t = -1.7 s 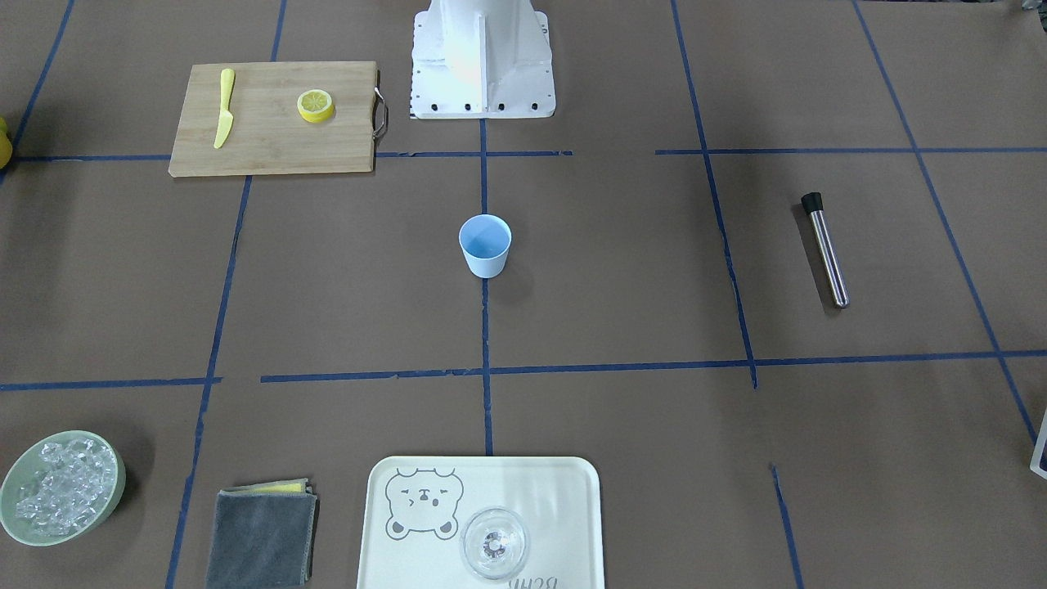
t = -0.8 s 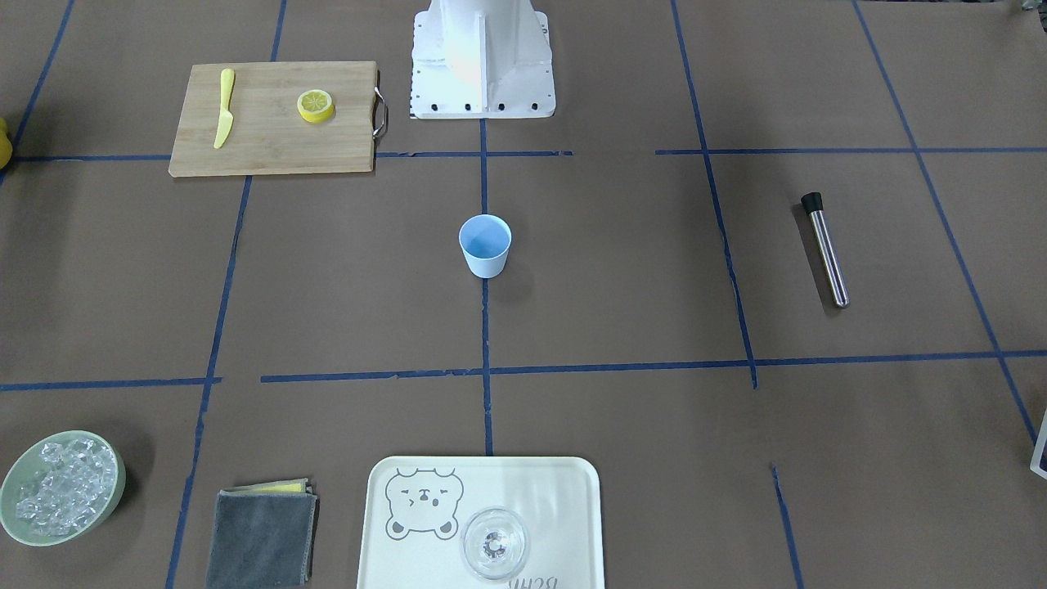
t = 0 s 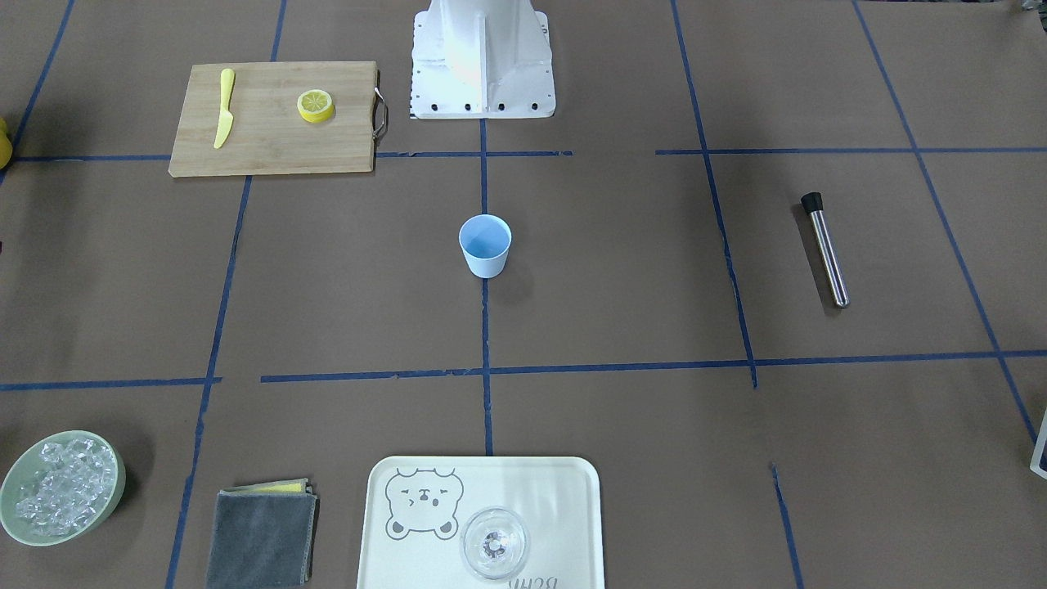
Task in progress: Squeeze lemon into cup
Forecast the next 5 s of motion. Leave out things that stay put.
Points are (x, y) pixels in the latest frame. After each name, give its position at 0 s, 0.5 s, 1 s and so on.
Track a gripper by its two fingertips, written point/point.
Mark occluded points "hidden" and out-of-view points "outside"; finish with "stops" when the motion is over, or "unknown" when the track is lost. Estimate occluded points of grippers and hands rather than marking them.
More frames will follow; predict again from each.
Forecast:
robot's right gripper: outside (131, 208)/(76, 228) (276, 126)/(226, 143) (343, 88)/(290, 97) (344, 92)/(290, 95) (339, 95)/(287, 95) (336, 100)/(285, 100) (334, 103)/(285, 103) (331, 105)/(289, 104) (329, 104)/(296, 104) (326, 98)/(305, 98)

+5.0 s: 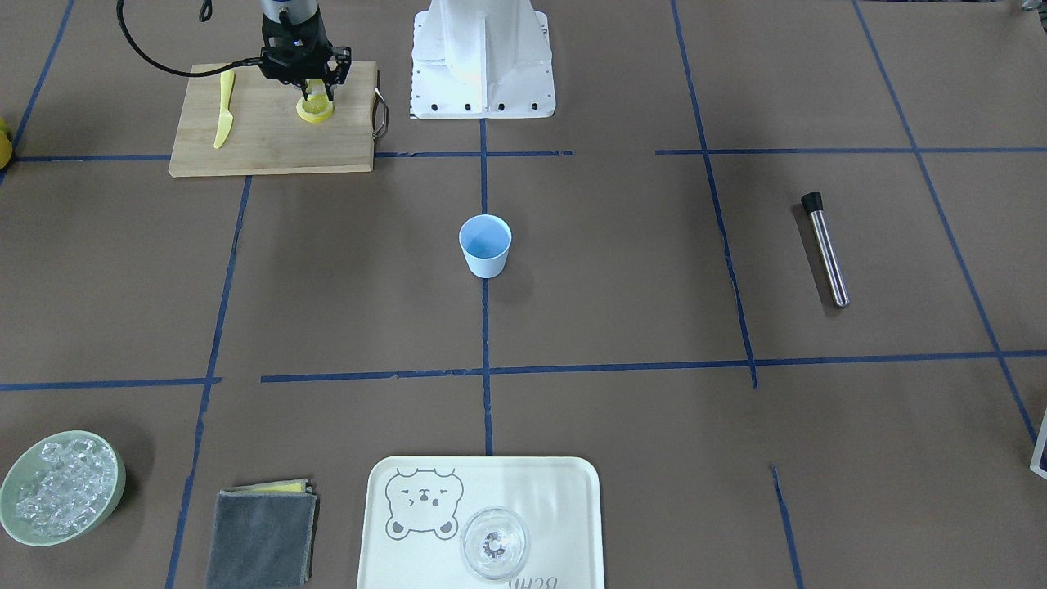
lemon slice: (317, 95) (358, 119) (398, 144) (436, 170) (466, 202) (482, 223) (483, 235) (484, 246) stops
robot's left gripper: outside outside outside outside outside outside outside outside/(1032, 196) (969, 251)/(914, 240) (913, 274)/(860, 268) (872, 280)/(823, 277)
robot's right gripper: (326, 97)/(305, 97) (337, 97)/(315, 97) (392, 126)/(369, 127) (461, 181)/(436, 181) (502, 220)/(476, 219) (501, 230)/(472, 228) (502, 231)/(465, 229) (509, 225)/(460, 223) (452, 215)/(395, 215) (401, 213)/(344, 213) (395, 214)/(338, 214)

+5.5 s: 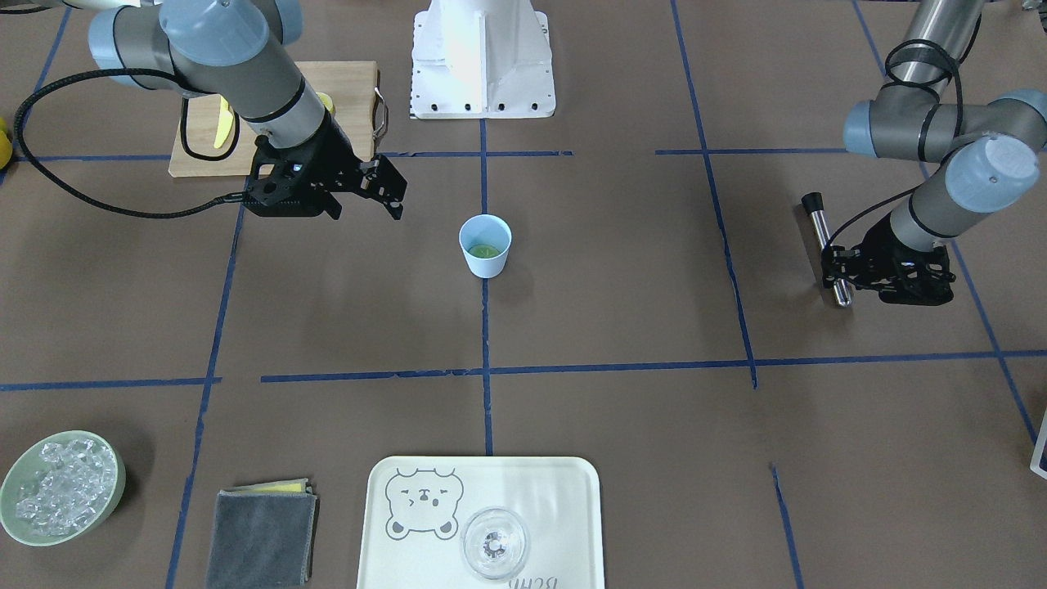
steel muddler with black tip: (826, 249) (830, 249) (792, 239) (727, 224) (661, 208) (577, 194) (511, 184) (484, 188) (492, 210) (491, 217) (489, 221)
robot's left gripper: (858, 285)/(821, 282) (847, 285)/(821, 283) (829, 279)/(813, 276) (772, 263)/(753, 255) (664, 239)/(641, 230) (583, 224)/(559, 214) (514, 203)/(491, 192) (502, 204)/(480, 192) (504, 217)/(483, 206) (507, 216)/(486, 207) (498, 216)/(478, 208)
robot's right gripper: (396, 214)/(339, 214) (396, 213)/(340, 213) (396, 211)/(340, 211) (375, 199)/(318, 200) (291, 197)/(234, 197) (191, 199)/(135, 201) (106, 204)/(47, 208) (90, 207)/(31, 211) stops

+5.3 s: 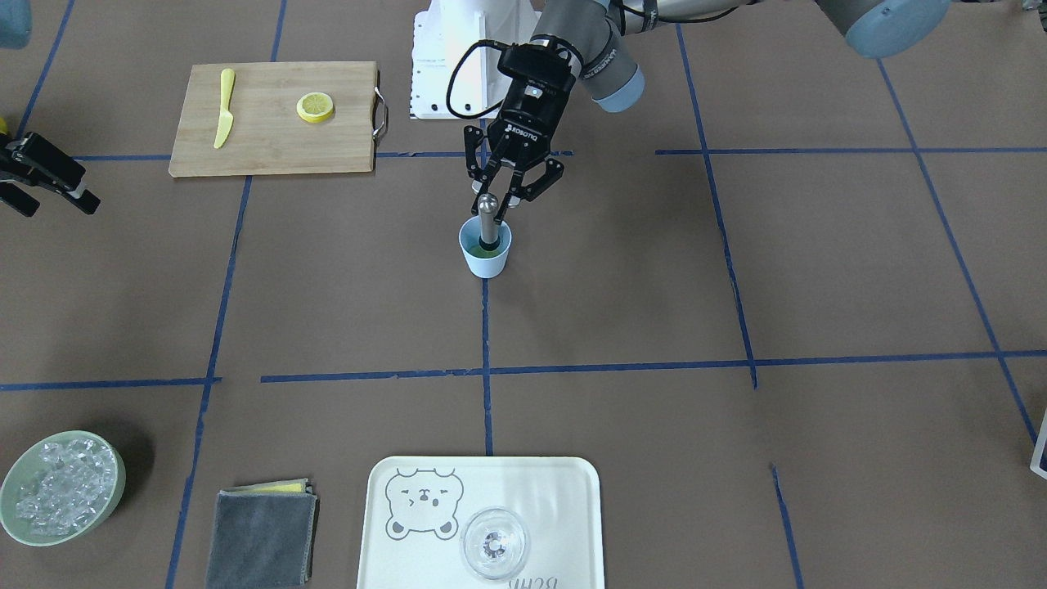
steel muddler with black tip: (487, 224) (489, 228) (485, 219) (478, 202) (471, 185) (483, 183) (548, 189) (667, 188) (786, 187) (836, 201) (839, 225)
robot's left gripper: (494, 223)/(474, 215) (494, 229)/(475, 222) (493, 228)/(474, 220) (484, 217)/(465, 209) (469, 185)/(448, 176) (473, 174)/(451, 164) (531, 206)/(511, 193) (683, 224)/(663, 214) (809, 220)/(791, 216) (859, 236)/(842, 235) (852, 262)/(835, 262)

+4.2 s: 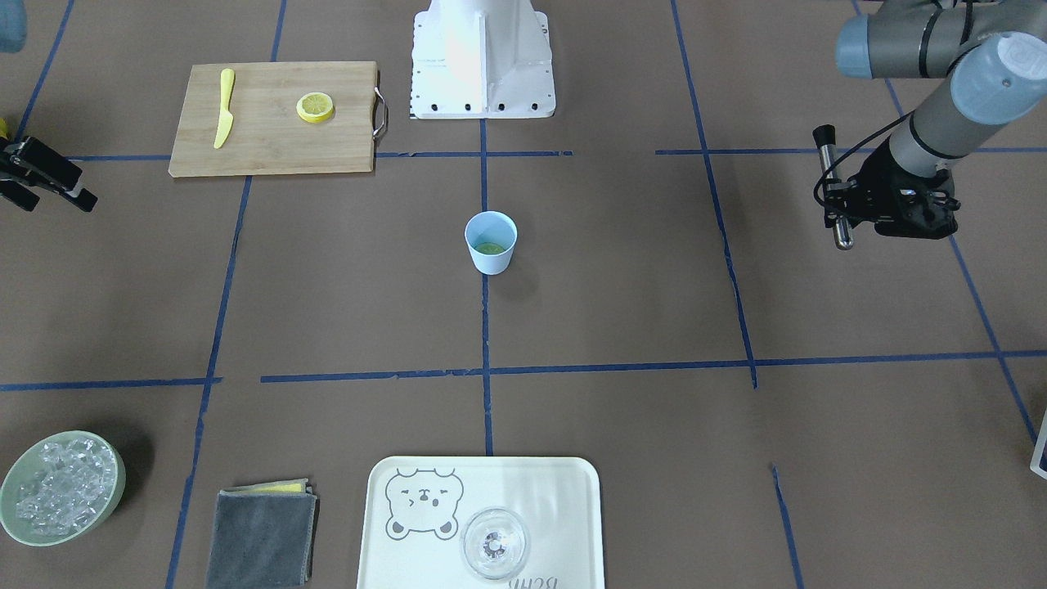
steel muddler with black tip: (834, 187) (837, 211) (839, 232) (837, 244) (837, 247) (836, 249) stops
robot's left gripper: (842, 225)/(825, 223) (859, 244)/(842, 244) (850, 268)/(833, 269) (848, 281)/(831, 281) (846, 285)/(830, 285) (847, 287)/(830, 286) (849, 287)/(828, 287) (863, 285)/(819, 283) (1023, 275)/(953, 263) outside outside
robot's right gripper: (85, 204)/(30, 204) (83, 206)/(28, 205) (83, 207)/(29, 206) (83, 207)/(28, 205) (83, 207)/(29, 205) (83, 207)/(29, 205) (84, 207)/(29, 205) (84, 206)/(29, 205) (48, 199)/outside outside outside

